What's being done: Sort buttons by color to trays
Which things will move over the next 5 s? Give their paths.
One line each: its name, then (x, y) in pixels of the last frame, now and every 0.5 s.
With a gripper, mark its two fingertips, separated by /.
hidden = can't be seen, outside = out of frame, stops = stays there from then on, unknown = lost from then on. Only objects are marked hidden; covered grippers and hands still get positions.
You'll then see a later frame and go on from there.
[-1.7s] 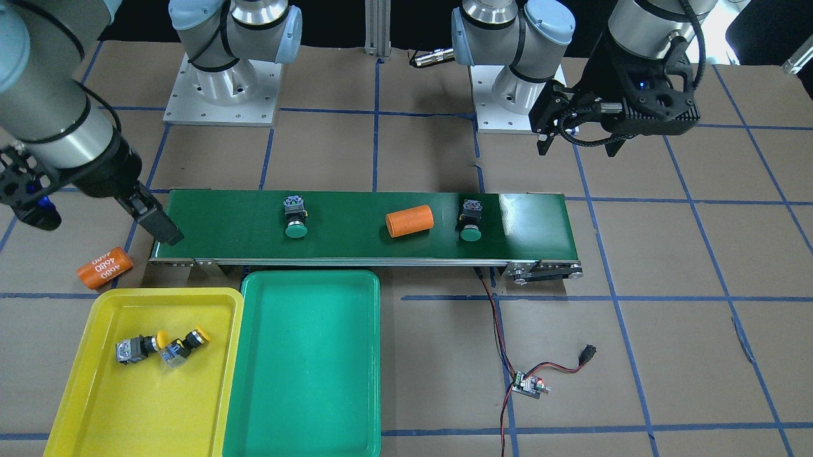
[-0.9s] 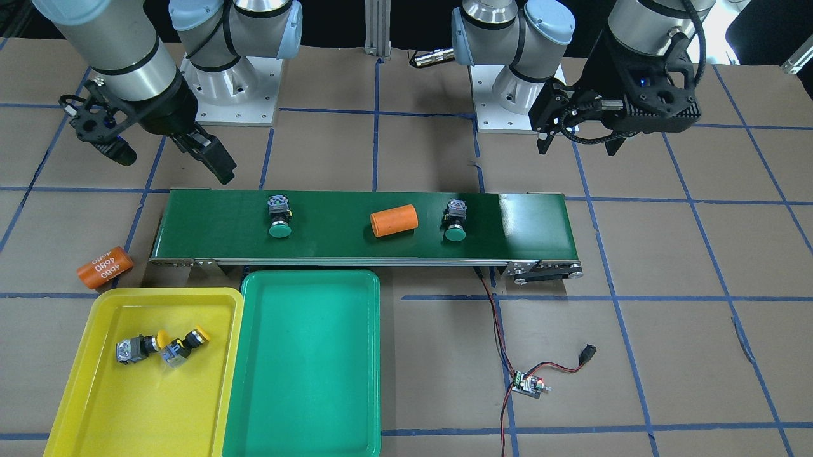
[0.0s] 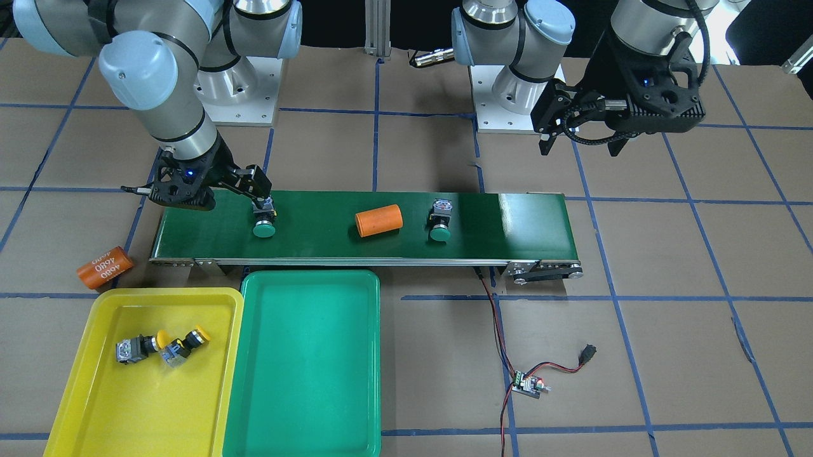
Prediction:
green push button: (263, 217) (254, 221) (244, 225) (235, 229) (251, 277) (271, 331) (282, 343) stops
green push button: (440, 221) (431, 220) (422, 220) (414, 220) (405, 220) (397, 220) (390, 220) (381, 220) (372, 220) (363, 219) (356, 219)
plain orange cylinder: (379, 221) (370, 221) (361, 221) (352, 221) (343, 221) (335, 221) (327, 220) (318, 220) (308, 220) (300, 220) (291, 220)
robot's right gripper: (260, 204)/(214, 199) (265, 213)/(220, 209) (265, 209)/(230, 205) (254, 215)/(234, 213) (252, 278)/(230, 277) (282, 325)/(261, 326) (285, 307)/(235, 308) (260, 224)/(202, 225) (257, 188)/(200, 188) (254, 189)/(197, 189) (248, 186)/(191, 183)

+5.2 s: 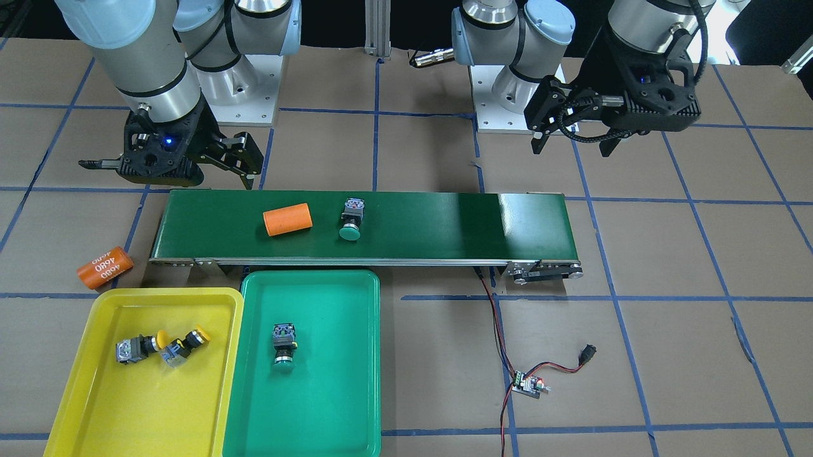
green push button: (352, 218) (344, 218) (336, 218) (328, 218) (319, 218) (310, 218) (302, 220) (295, 224) (288, 227) (291, 249) (303, 290)
plain orange cylinder: (287, 220) (280, 220) (272, 220) (263, 220) (254, 220) (244, 220) (235, 219) (226, 219) (217, 219) (207, 218) (198, 218)
robot's right gripper: (248, 184)/(191, 181) (254, 181)/(196, 179) (258, 181)/(203, 179) (279, 188)/(225, 189) (308, 201)/(257, 205) (329, 214)/(280, 215) (326, 213)/(280, 212) (316, 212)/(274, 208) (303, 215)/(284, 213) (296, 245)/(274, 242) (320, 317)/(297, 315)

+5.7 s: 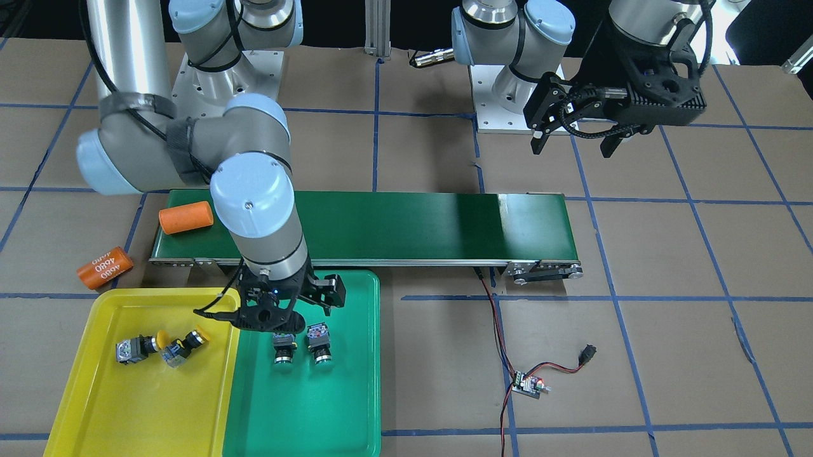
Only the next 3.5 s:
plain orange cylinder: (185, 217) (177, 217) (163, 220) (140, 229) (116, 238) (111, 236) (111, 231) (112, 227)
robot's right gripper: (326, 310)/(274, 306) (299, 231)/(241, 227) (280, 157)/(220, 152) (252, 141)/(192, 137) (226, 144)/(167, 137) (231, 135)/(172, 128) stops

